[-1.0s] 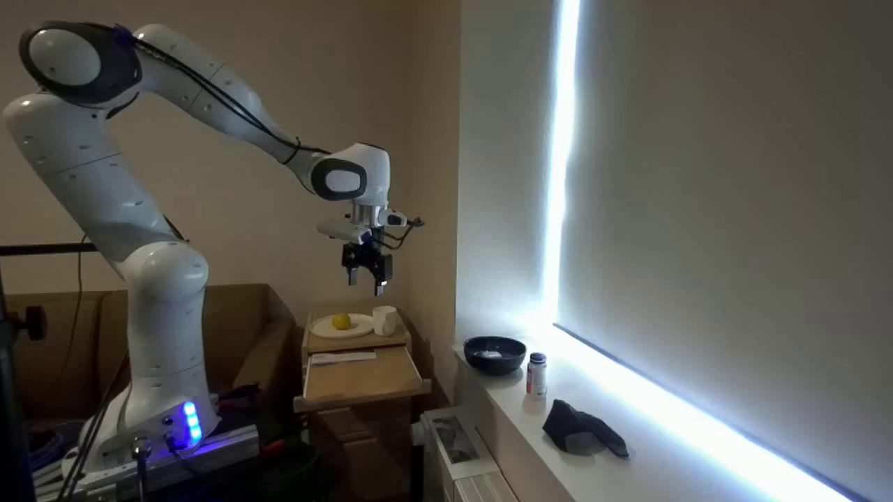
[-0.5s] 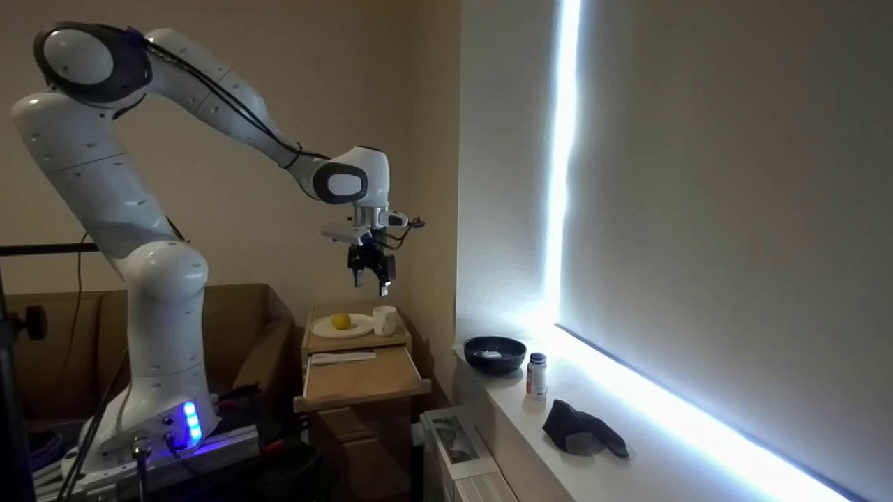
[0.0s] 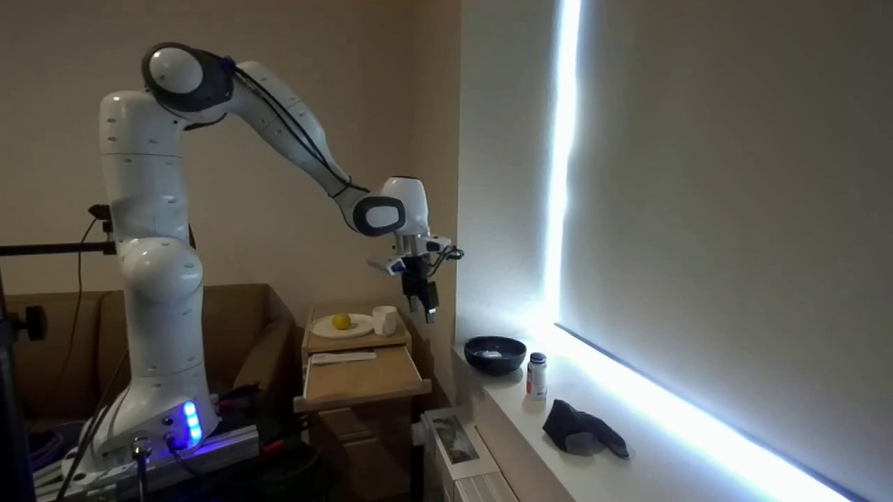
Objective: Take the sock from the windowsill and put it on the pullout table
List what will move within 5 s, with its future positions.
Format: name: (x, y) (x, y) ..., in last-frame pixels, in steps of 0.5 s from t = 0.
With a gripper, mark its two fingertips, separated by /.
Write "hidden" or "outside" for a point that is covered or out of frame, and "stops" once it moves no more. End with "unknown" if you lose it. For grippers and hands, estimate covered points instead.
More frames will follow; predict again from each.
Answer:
dark sock: (580, 430) (580, 430) (580, 430) (580, 430) (580, 430) (581, 430) (582, 431) (583, 430) (617, 392) (599, 353) (581, 314)
black robot gripper: (413, 311)/(430, 322) (471, 318)/(481, 329) (497, 323)/(500, 333) (526, 350)/(516, 362) (555, 376)/(533, 390) (568, 394)/(546, 405) (569, 406)/(555, 411) (567, 400)/(563, 402) (597, 358)/(593, 361) (577, 325)/(574, 328) (556, 292)/(555, 295)

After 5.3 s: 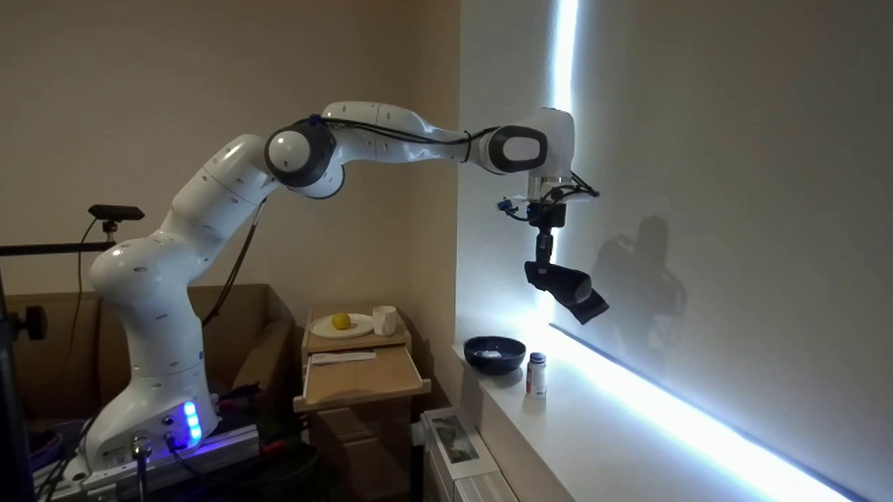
dark sock: (569, 289) (532, 260) (490, 257) (464, 266) (437, 279) (385, 297) (367, 302) (351, 318) (344, 328) (340, 339) (333, 355)
black robot gripper: (543, 271)/(543, 273) (512, 245)/(514, 247) (473, 243)/(475, 245) (449, 252)/(451, 254) (425, 267)/(428, 268) (380, 285)/(383, 286) (365, 290)/(368, 291) (348, 307)/(351, 308) (340, 318)/(343, 320) (336, 329)/(339, 331) (329, 346)/(332, 348)

